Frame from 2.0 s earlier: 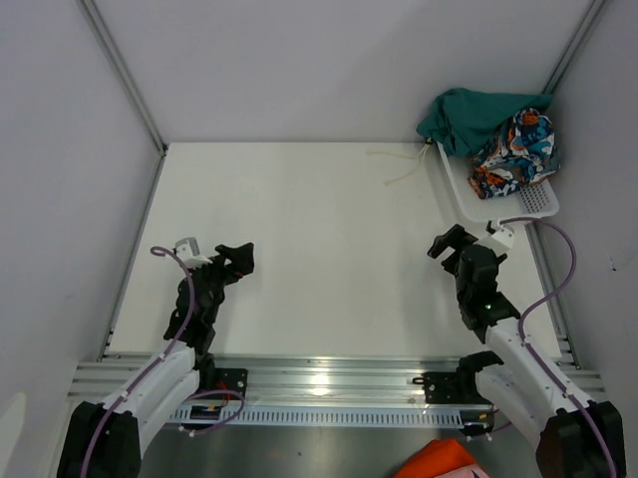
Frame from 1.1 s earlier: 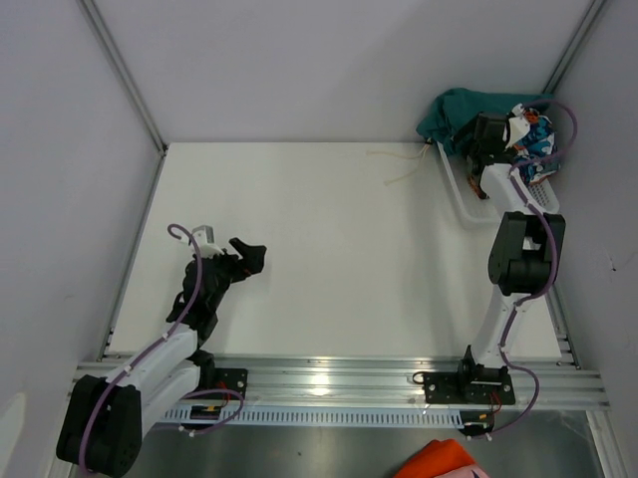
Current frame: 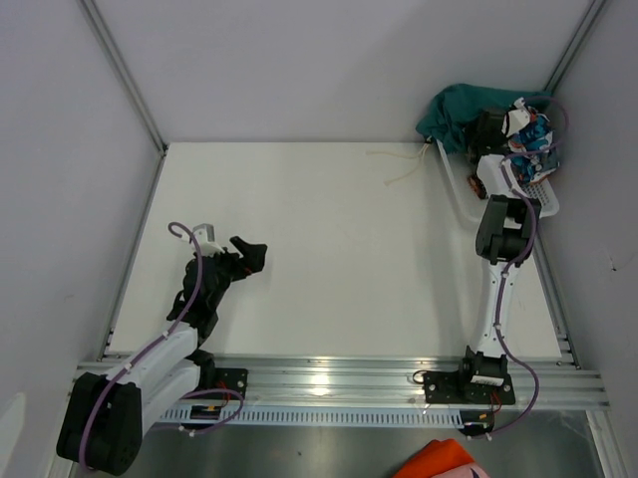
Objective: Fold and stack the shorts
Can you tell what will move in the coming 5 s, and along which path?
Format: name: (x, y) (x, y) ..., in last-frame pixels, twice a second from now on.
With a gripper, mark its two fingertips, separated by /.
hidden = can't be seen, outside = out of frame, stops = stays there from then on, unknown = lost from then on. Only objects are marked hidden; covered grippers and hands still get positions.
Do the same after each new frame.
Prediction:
teal shorts: (477, 117) (471, 114) (456, 88) (401, 101) (306, 169) (275, 206) stops
colourful patterned shorts: (515, 153) (507, 152) (487, 128) (444, 149) (359, 192) (339, 221) stops
white plastic basket: (495, 171) (490, 172) (479, 176) (479, 177) (480, 177) (480, 177) (480, 177) (485, 178) (491, 180) (496, 181) (496, 181)
robot's right gripper: (472, 128)/(482, 140) (472, 109)/(472, 109) (497, 5)/(497, 5) outside (336, 39)/(336, 39) (371, 116)/(392, 130) (415, 152)/(438, 154) (433, 175)/(446, 175) (453, 169)/(456, 169) (440, 164)/(467, 164) (345, 184)/(374, 176)

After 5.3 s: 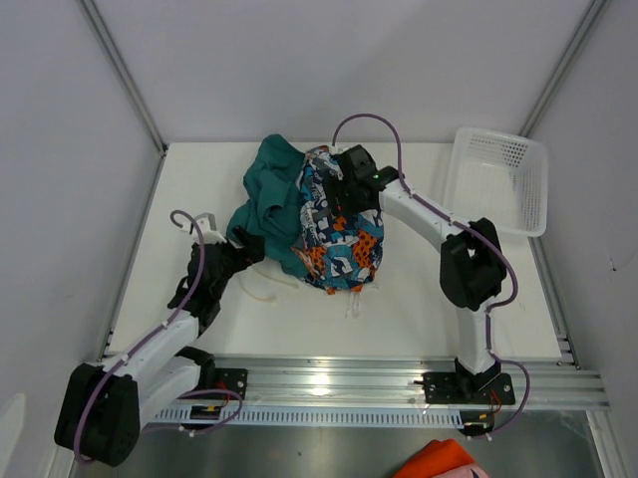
teal shorts: (275, 206) (281, 205) (288, 203) (288, 203) (286, 204) (287, 205) (303, 209) (319, 214) (327, 222) (331, 230) (333, 230)
colourful patterned shorts: (339, 224) (398, 175) (480, 109) (537, 137) (523, 160) (509, 181) stops
robot's left gripper: (235, 247)/(261, 237) (243, 250)/(269, 238) (243, 251)/(269, 238) (242, 246)/(268, 234) (237, 243)/(263, 229) (205, 241)/(227, 217) (180, 245)/(203, 218) (193, 240)/(218, 216) (215, 240)/(240, 220) (222, 247)/(248, 228) (225, 246)/(250, 227)
robot's right gripper: (334, 214)/(357, 208) (362, 190)/(362, 190) (526, 51)/(526, 51) (529, 98)/(529, 98) (398, 151)/(427, 156) (297, 246)/(319, 231) (281, 256)/(283, 254) (339, 171)/(355, 170) (348, 218)/(371, 215) (374, 244)/(400, 244) (376, 270)/(398, 270)

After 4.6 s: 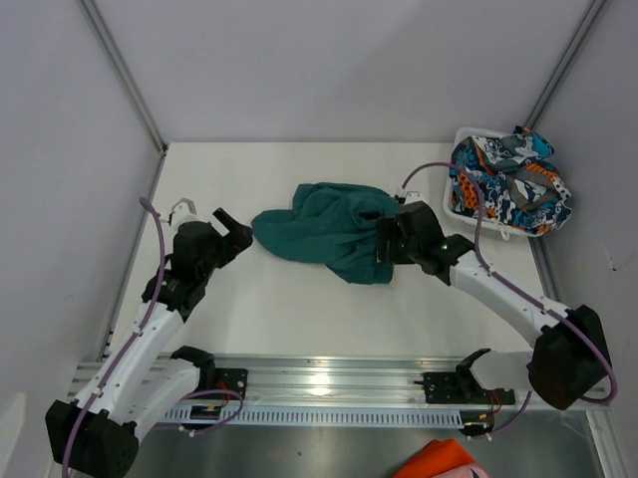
teal shorts: (331, 230) (333, 230) (332, 230) (329, 217) (356, 208) (364, 206) (358, 210) (317, 226) (330, 225) (335, 226) (337, 225)
robot's left gripper: (223, 248)/(249, 229) (225, 246)/(250, 227) (225, 246)/(250, 228) (253, 255)/(280, 242) (287, 249)/(314, 249) (290, 225)/(320, 229) (306, 221)/(306, 221) (287, 190)/(287, 190) (241, 203)/(270, 202) (251, 223)/(278, 215) (274, 214)/(274, 214)
robot's right gripper: (376, 252)/(402, 252) (375, 271)/(394, 272) (375, 273)/(375, 273) (371, 215)/(371, 215) (378, 177)/(378, 177) (375, 177)/(375, 177) (375, 186)/(375, 186) (370, 206)/(370, 206) (394, 199)/(394, 199) (400, 213)/(400, 213) (402, 221)/(402, 221)

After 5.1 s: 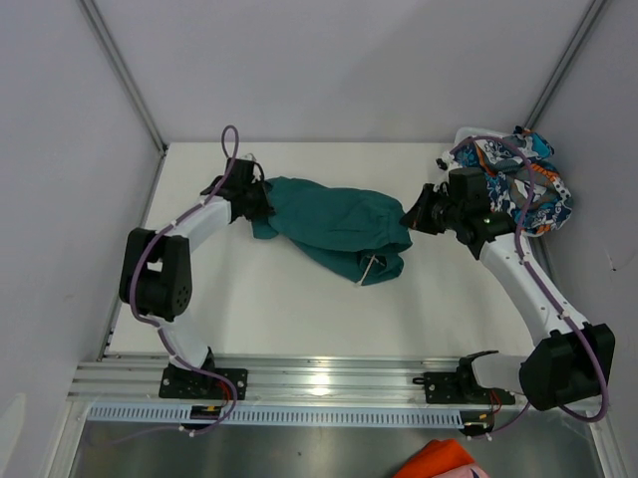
teal shorts: (337, 225) (340, 227) (337, 236) (335, 239) (332, 243) stops
robot's left gripper: (273, 212)/(273, 212) (252, 197)/(252, 197) (223, 262)/(251, 248) (233, 266)/(256, 250) (225, 259)/(244, 242) (228, 238)/(239, 227) (233, 247)/(245, 237) (243, 248)/(243, 248) (232, 226)/(232, 226) (235, 249)/(249, 239) (242, 260)/(256, 251)
robot's right gripper: (402, 220)/(402, 220) (408, 223)/(408, 223) (425, 245)/(425, 245) (424, 270)/(424, 270) (418, 284)/(418, 284) stops

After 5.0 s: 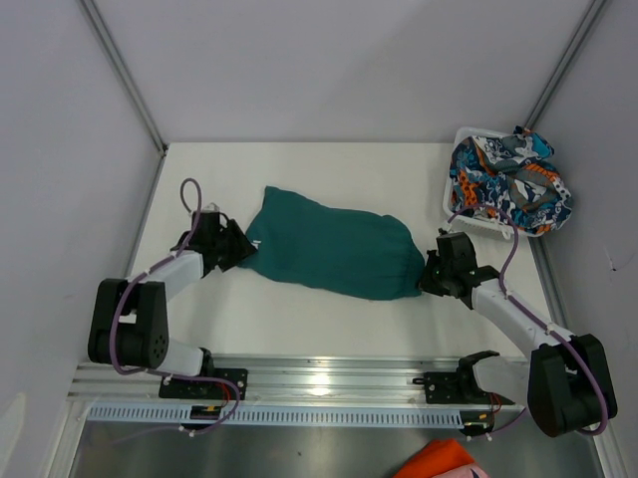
robot's left gripper: (242, 260)/(256, 250) (246, 252)/(251, 248) (233, 250)/(246, 243) (229, 250)/(242, 244) (228, 249)/(242, 244) (230, 245)/(242, 241) (230, 251)/(244, 247) (227, 249)/(242, 244) (232, 254)/(242, 251) (240, 250)/(240, 250) (233, 246)/(233, 246)

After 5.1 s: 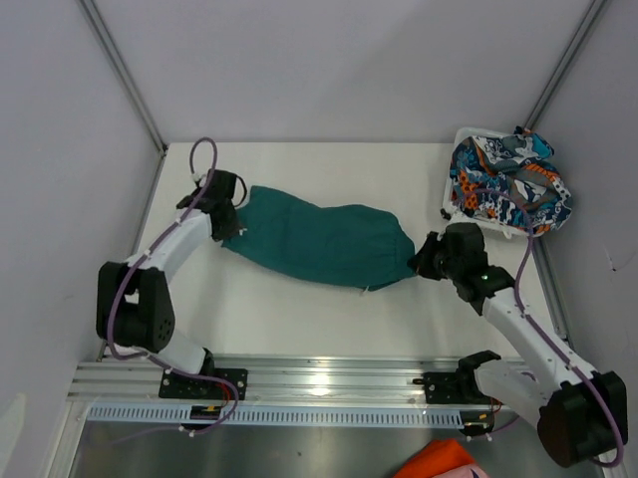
teal shorts: (322, 240) (317, 223) (309, 199) (314, 254) (298, 223) (275, 125) (299, 233) (290, 291) (308, 276) (316, 232) (320, 227)
robot's left gripper: (230, 234)/(230, 234) (181, 175)/(181, 175) (140, 145)/(140, 145) (37, 194)/(37, 194) (162, 114)/(162, 114) (123, 103)/(123, 103) (77, 125)/(77, 125) (187, 193)/(187, 193) (196, 197)/(196, 197) (194, 170)/(210, 144) (251, 193)/(280, 178)
robot's right gripper: (409, 261)/(409, 261) (407, 215)/(407, 215) (420, 162)/(420, 162) (497, 204)/(497, 204) (386, 105)/(386, 105) (407, 89)/(407, 89) (434, 142)/(434, 142) (388, 201)/(388, 201) (374, 176)/(374, 176) (373, 119)/(390, 133) (399, 161)/(420, 169)

